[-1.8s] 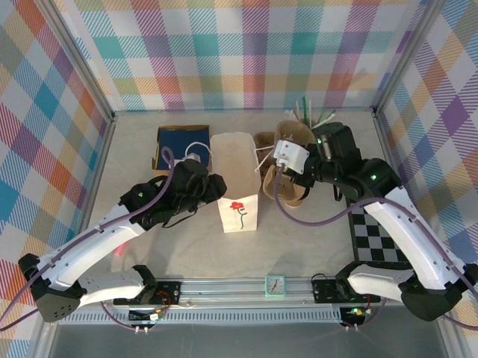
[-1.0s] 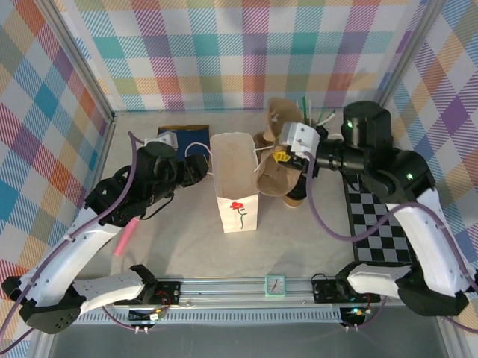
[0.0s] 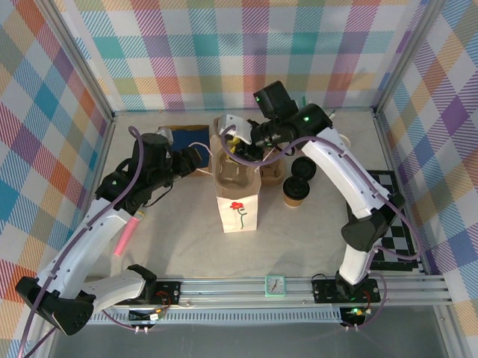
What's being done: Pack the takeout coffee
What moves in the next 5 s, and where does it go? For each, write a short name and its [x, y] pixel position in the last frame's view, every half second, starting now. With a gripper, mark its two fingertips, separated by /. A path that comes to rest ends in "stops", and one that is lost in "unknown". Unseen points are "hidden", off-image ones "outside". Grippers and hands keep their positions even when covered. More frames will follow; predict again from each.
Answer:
brown pulp cup carrier: [235, 154] [236, 162] [237, 171] [237, 174] [238, 176] [239, 178] [240, 179] [237, 181] [235, 184] [235, 186] [235, 188]
robot's left gripper: [185, 161]/[195, 155] [188, 158]/[194, 155] [190, 158]/[195, 155] [189, 159]/[195, 156] [191, 156]/[192, 155] [192, 155]/[192, 155] [191, 154]/[191, 154] [194, 151]/[194, 150] stops
robot's right gripper: [228, 157]/[229, 148] [233, 167]/[233, 159] [232, 173]/[232, 166] [232, 175]/[232, 168] [233, 178]/[233, 171] [239, 183]/[239, 176] [239, 184]/[239, 177] [237, 186]/[237, 179] [236, 189]/[236, 180] [237, 192]/[236, 182] [238, 198]/[237, 178]

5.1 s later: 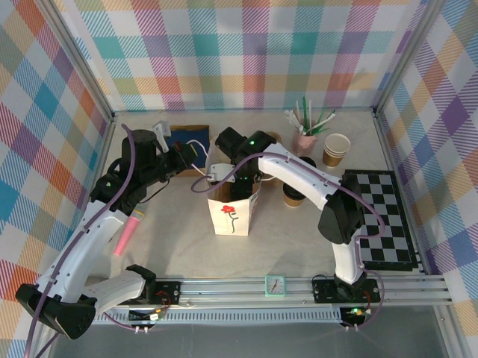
white paper bag with flower print: [233, 184] [231, 185] [230, 185] [229, 185] [229, 185] [229, 184] [231, 184] [235, 181] [220, 169] [219, 165] [225, 160]
brown pulp cup carrier: [235, 188] [233, 193] [234, 197] [234, 199] [234, 199] [234, 199] [234, 199] [234, 196] [223, 172] [214, 160] [218, 166]
robot's left gripper: [193, 151]/[194, 150] [193, 151]/[194, 150] [191, 152]/[196, 149] [187, 153]/[197, 147] [183, 157]/[201, 147] [185, 162]/[204, 155] [206, 169]/[216, 167] [209, 165]/[212, 165] [193, 167]/[194, 167] [197, 170]/[198, 170] [205, 162]/[206, 162]
robot's right gripper: [237, 199]/[237, 177] [235, 201]/[235, 174] [234, 196]/[233, 168] [232, 187]/[234, 156] [231, 176]/[241, 144] [242, 156]/[263, 132] [245, 152]/[261, 143] [247, 150]/[248, 150] [244, 144]/[245, 144] [241, 140]/[241, 139] [239, 134]/[240, 134]

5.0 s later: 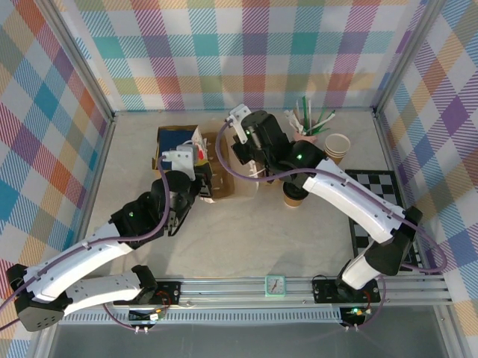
white paper bag with flower print: [225, 160] [232, 172] [235, 179] stops
brown pulp cup carrier: [218, 166] [234, 182] [240, 191] [238, 198] stops
robot's left gripper: [205, 162]/[206, 162] [205, 161]/[206, 161] [206, 164]/[207, 164] [200, 169]/[218, 164] [190, 157]/[217, 151] [166, 163]/[188, 150] [170, 166]/[190, 152] [177, 168]/[196, 156] [177, 171]/[196, 159] [169, 177]/[189, 164] [169, 177]/[189, 165]
robot's right gripper: [239, 134]/[240, 134] [249, 150]/[250, 150] [253, 154]/[259, 151] [251, 156]/[277, 141] [279, 152]/[306, 140] [290, 174]/[314, 160] [277, 146]/[300, 131] [302, 150]/[330, 141] [296, 184]/[319, 173] [294, 192]/[313, 177] [290, 194]/[307, 177]

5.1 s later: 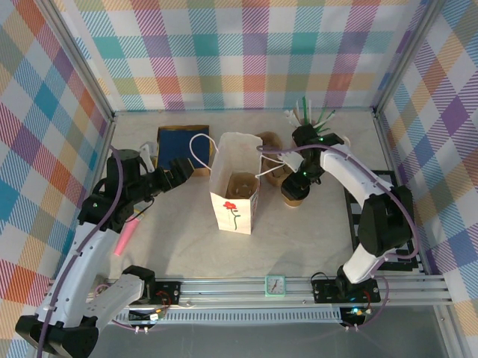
brown coffee cup with black lid: [296, 192] [296, 192] [296, 192] [296, 192] [296, 192] [296, 192] [296, 192] [296, 192] [294, 196] [298, 194] [302, 177]
robot's left gripper: [169, 177]/[190, 165] [168, 178]/[189, 167] [166, 180]/[187, 168] [165, 179]/[186, 168] [165, 180]/[186, 168] [165, 181]/[186, 169] [165, 181]/[186, 170] [164, 181]/[185, 170] [163, 181]/[185, 170] [163, 180]/[185, 170] [164, 191]/[183, 180]
robot's right gripper: [290, 194]/[307, 177] [290, 196]/[306, 178] [289, 195]/[305, 178] [288, 202]/[304, 185] [287, 204]/[304, 187] [287, 205]/[304, 188] [286, 205]/[303, 190] [287, 205]/[303, 191] [286, 207]/[302, 194] [288, 204]/[307, 194] [293, 186]/[314, 177]

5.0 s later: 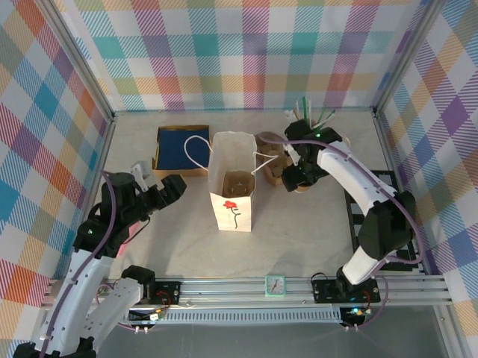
white paper bag with flower print: [232, 180] [232, 180] [234, 180] [243, 182] [252, 180] [252, 180] [252, 180] [252, 180] [252, 181] stops
brown pulp cup carrier: [237, 196] [237, 196] [238, 196] [245, 197] [252, 194] stops
brown coffee cup with black lid: [302, 177] hidden hidden hidden hidden hidden [254, 162] [254, 168] [254, 175] [254, 179] [255, 183]
robot's left gripper: [164, 192]/[183, 180] [178, 211]/[189, 201] [202, 210]/[211, 205] [222, 217]/[231, 214] [232, 207]/[240, 204] [202, 200]/[216, 196] [194, 178]/[218, 173] [208, 172]/[217, 171] [212, 171]/[214, 171] stops
robot's right gripper: [293, 186]/[314, 176] [290, 148]/[315, 140] [269, 148]/[293, 138] [266, 144]/[290, 133] [250, 155]/[273, 142] [243, 165]/[265, 152] [242, 169]/[264, 157] [244, 174]/[266, 161] [245, 182]/[267, 169] [246, 186]/[267, 173] [247, 191]/[268, 178]

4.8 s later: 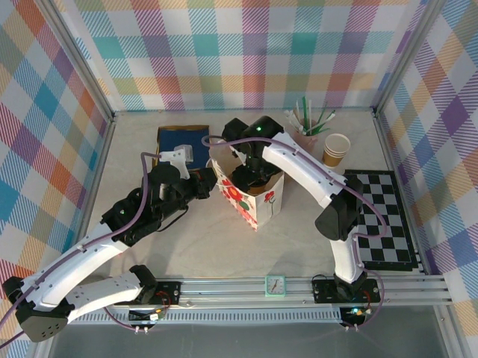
robot's right gripper: [247, 189]/[267, 176] [247, 194]/[267, 181] [246, 196]/[266, 183] [246, 200]/[265, 188] [246, 201]/[266, 189] [245, 200]/[265, 188] [243, 201]/[263, 190] [245, 202]/[265, 191] [247, 203]/[267, 192] stops

